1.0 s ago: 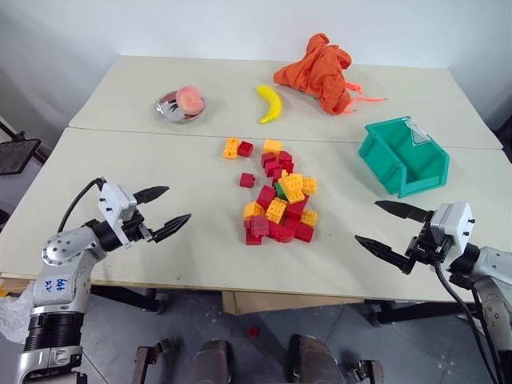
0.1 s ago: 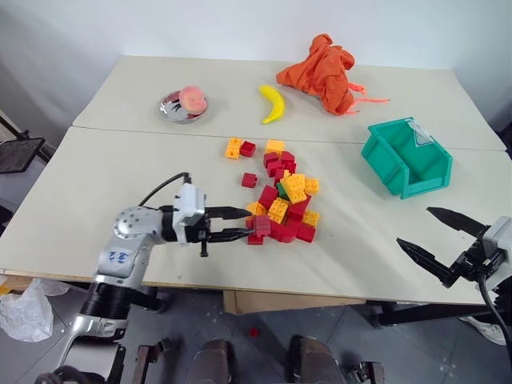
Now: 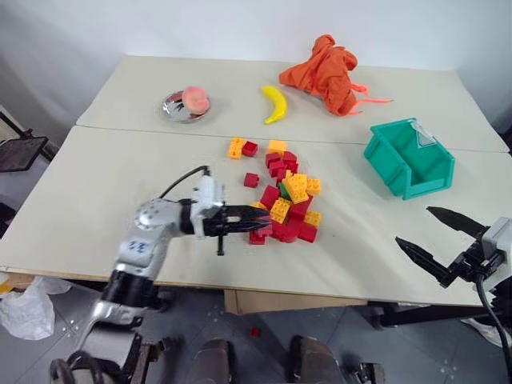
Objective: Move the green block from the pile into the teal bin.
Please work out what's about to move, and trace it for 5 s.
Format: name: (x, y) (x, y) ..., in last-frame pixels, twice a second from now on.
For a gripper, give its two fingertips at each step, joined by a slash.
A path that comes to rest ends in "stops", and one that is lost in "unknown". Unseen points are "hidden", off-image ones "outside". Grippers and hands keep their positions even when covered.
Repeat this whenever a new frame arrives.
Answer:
green block: (288, 190) hidden (292, 190) (287, 190) (291, 190) (291, 190) (291, 191) (309, 192) (369, 194) (339, 207) (338, 205)
yellow block: (296, 188) (298, 179) (298, 166) (293, 166) (297, 166) (297, 166) (297, 166) (297, 164) hidden (310, 166) (305, 166)
red block: (263, 226) (263, 226) (266, 226) (260, 262) (263, 262) (263, 262) (263, 262) (263, 262) (266, 262) (262, 262) (259, 261)
left gripper: (270, 213)/(270, 223) (306, 195)/(307, 198) (284, 159)/(284, 163) (266, 202)/(266, 205) (210, 185)/(215, 205) (276, 175)/(282, 200) (291, 179)/(293, 199) (312, 181)/(314, 203) (373, 184)/(374, 210) (343, 193)/(344, 229) (283, 183)/(285, 219)
right gripper: (426, 207)/(395, 237) (417, 204)/(383, 234) (418, 208)/(383, 236) (414, 204)/(379, 233) (402, 202)/(370, 232) (401, 204)/(369, 232) (402, 209)/(370, 236) (411, 211)/(377, 237) (448, 230)/(406, 252) (469, 257)/(423, 274) (439, 237)/(403, 259)

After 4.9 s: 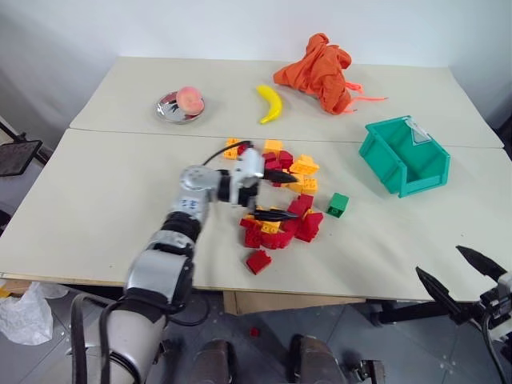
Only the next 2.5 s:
green block: (338, 205) (342, 206) (338, 203) (362, 193) (393, 178) (414, 172)
left gripper: (298, 180)/(299, 216) (223, 195)/(229, 230) (230, 198)/(237, 235) (242, 181)/(256, 216) (246, 172)/(262, 204) (245, 165)/(262, 197)
right gripper: (456, 246)/(416, 267) (373, 198)/(350, 226) (337, 185)/(322, 211) (356, 182)/(343, 198) (398, 153)/(381, 161) (431, 130)/(402, 138)

